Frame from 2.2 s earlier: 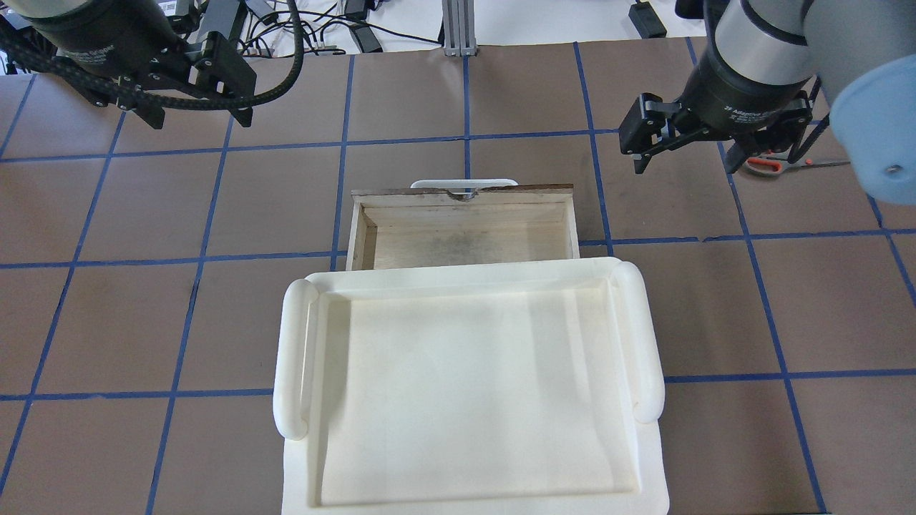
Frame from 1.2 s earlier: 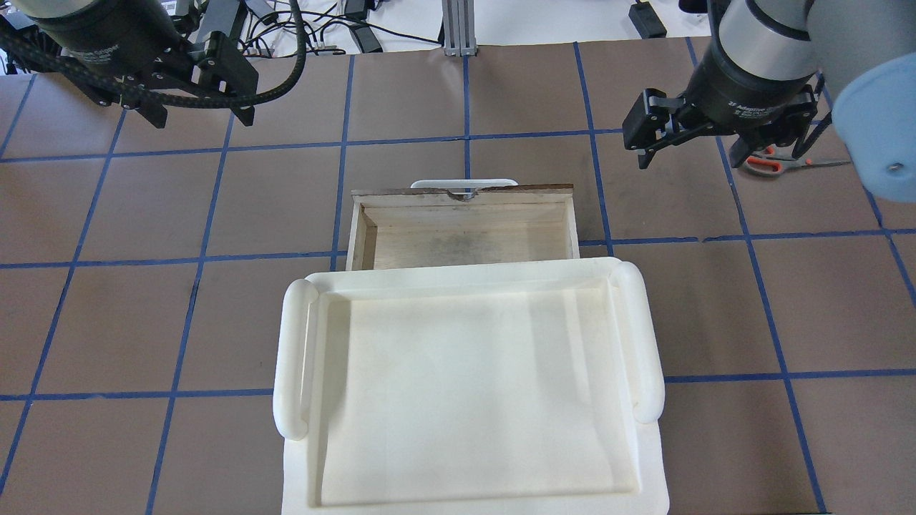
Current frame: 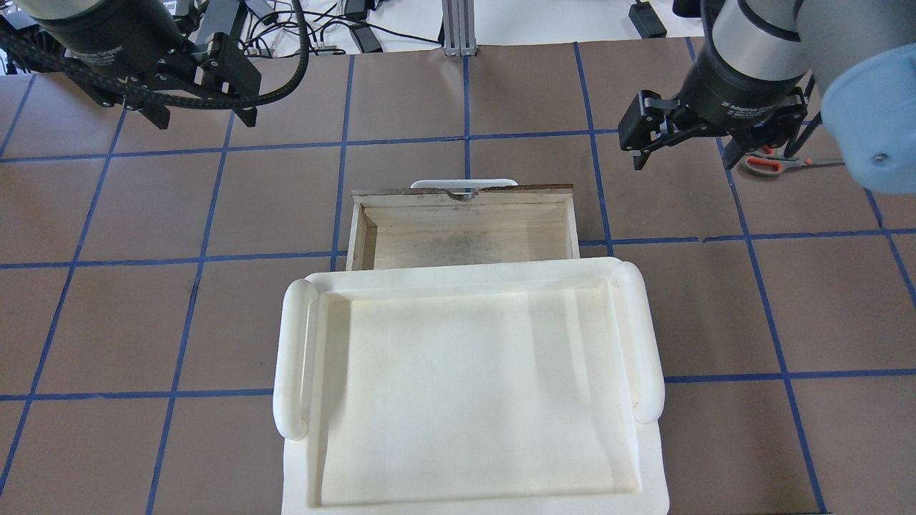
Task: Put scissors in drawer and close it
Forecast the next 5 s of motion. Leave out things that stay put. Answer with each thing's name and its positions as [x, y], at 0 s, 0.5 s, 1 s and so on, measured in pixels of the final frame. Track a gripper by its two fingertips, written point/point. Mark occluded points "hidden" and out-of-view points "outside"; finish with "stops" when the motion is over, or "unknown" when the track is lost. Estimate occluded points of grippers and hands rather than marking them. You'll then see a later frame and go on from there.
right gripper: [637, 169]/[727, 167] [666, 170]/[745, 159] [707, 171]/[769, 147] [756, 170]/[796, 143] [814, 172]/[836, 152] [819, 181]/[835, 154] [822, 187]/[832, 154] [817, 185]/[824, 150] [810, 183]/[813, 145] [804, 187]/[795, 146] [803, 183]/[793, 148]

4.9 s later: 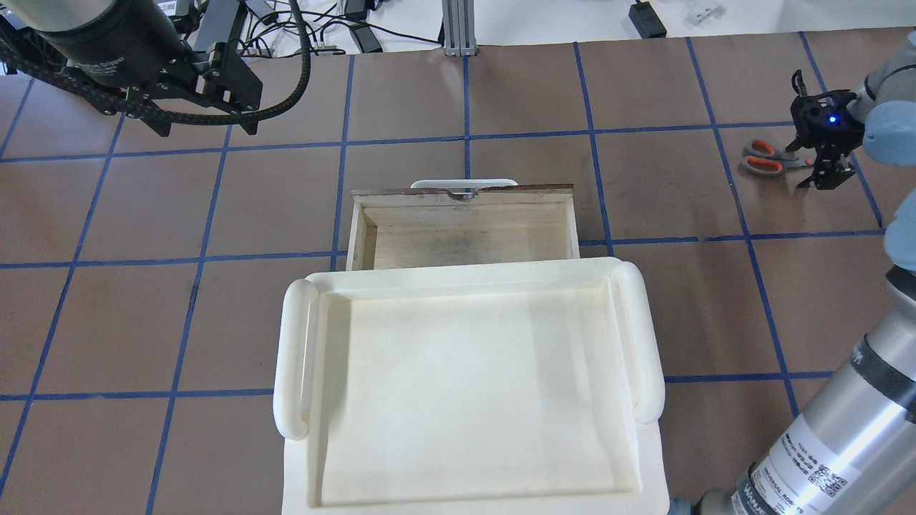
orange and grey scissors: [786, 162] [793, 156] [798, 148] [773, 125] [697, 116] [603, 137] [509, 159] [460, 196] [453, 227] [450, 240] [457, 249]
left gripper: [163, 136]/[252, 133] [163, 136]/[252, 134] [164, 136]/[253, 134] [170, 134]/[257, 131] [167, 134]/[255, 131] [167, 137]/[255, 134] [166, 139]/[255, 137] [166, 143]/[255, 140] [167, 144]/[256, 141] [170, 148]/[257, 144] [172, 154]/[260, 150]
right gripper: [801, 186]/[792, 149] [807, 170]/[801, 147] [811, 154]/[808, 142] [789, 130]/[785, 120] [718, 119]/[712, 107] [626, 142]/[621, 130] [534, 165]/[530, 152] [486, 203]/[483, 189] [478, 233]/[475, 220] [474, 245]/[472, 231] [478, 249]/[472, 223]

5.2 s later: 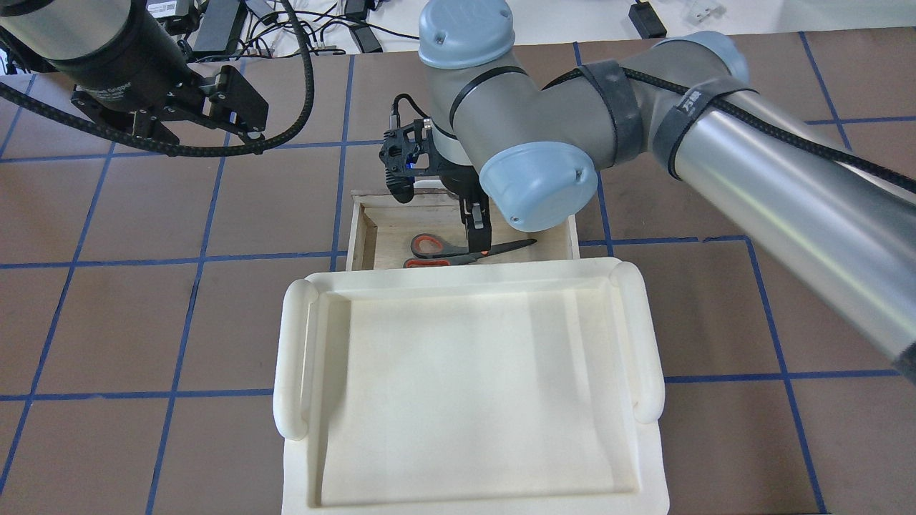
left gripper: [173, 156]/[261, 153] [172, 154]/[259, 151] [182, 150]/[267, 147] [198, 144]/[280, 142] [268, 139]/[343, 135] [339, 134]/[406, 128] [383, 138]/[446, 129] [403, 151]/[462, 141] [410, 159]/[468, 152] [415, 175]/[472, 169] [418, 181]/[476, 175]
right gripper: [479, 250]/[472, 219] [497, 188]/[509, 163] [540, 146]/[580, 131] [596, 116]/[669, 112] [607, 125]/[683, 122] [618, 135]/[698, 132] [623, 138]/[705, 135] stops

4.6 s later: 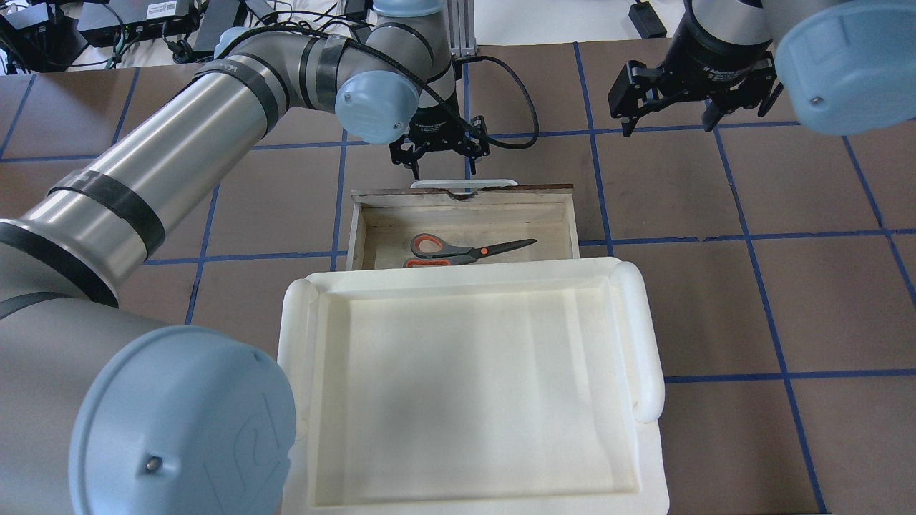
orange and grey scissors: [461, 252] [461, 252] [461, 252] [462, 256] [464, 259] [460, 264] [459, 266] [461, 271] hidden hidden hidden
wooden drawer with white handle: [464, 235] [464, 235] [464, 235] [464, 239] [465, 242] [463, 247] [462, 250] [464, 256] [463, 268] [461, 282] [459, 293]
left gripper: [417, 179]/[474, 173] [419, 181]/[476, 176] [418, 184]/[477, 181] [416, 188]/[478, 185] [415, 189]/[479, 186] [414, 192]/[476, 190] [414, 194]/[475, 191] [415, 200]/[476, 197] [420, 213]/[482, 210] [420, 226]/[483, 223] [418, 241]/[483, 238]

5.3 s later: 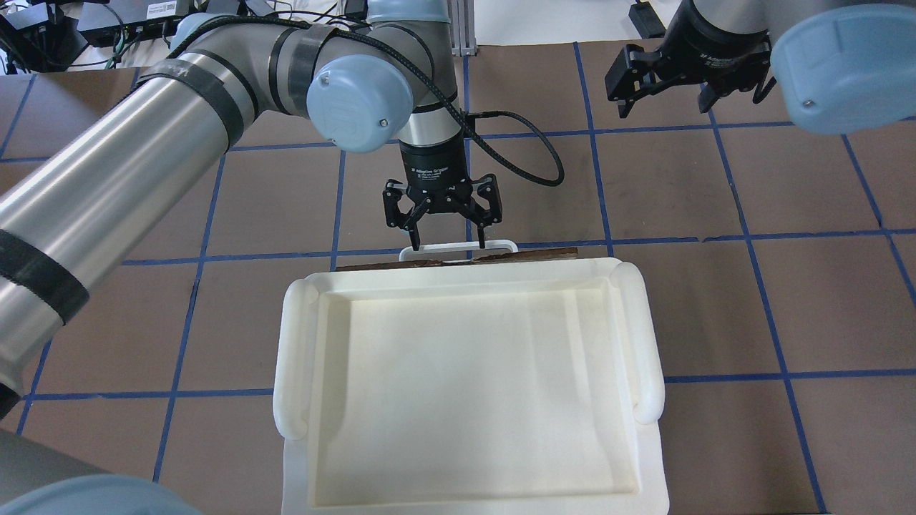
left gripper: [417, 250]/[482, 248] [415, 259]/[483, 256] [413, 266]/[481, 263] [411, 266]/[479, 263] [411, 253]/[479, 248] [418, 231]/[481, 227] [421, 242]/[483, 238] [420, 253]/[483, 248] [417, 261]/[482, 257] stops
right gripper: [623, 117]/[704, 113] [620, 116]/[701, 112] [620, 116]/[702, 111] [624, 113]/[706, 109] [624, 110]/[706, 106] [624, 110]/[706, 106] [625, 109]/[707, 104] [637, 110]/[720, 103] [639, 108]/[723, 101] [620, 116]/[703, 112] [612, 131]/[695, 129]

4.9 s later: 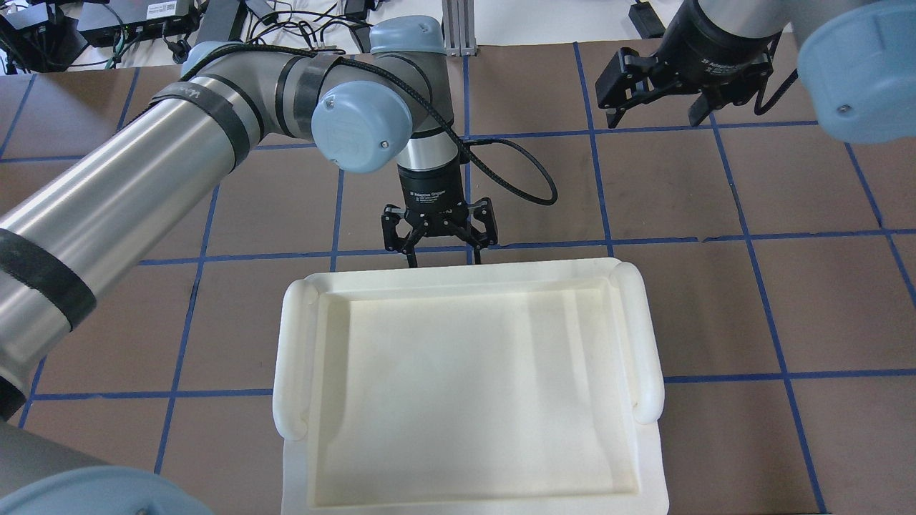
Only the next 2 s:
left gripper: [414, 267]/[478, 263] [385, 234]/[454, 230] [308, 179]/[384, 178] [219, 144]/[300, 144] [175, 127]/[259, 129]
right gripper: [611, 127]/[694, 124] [613, 145]/[696, 144] [617, 156]/[700, 154] stops

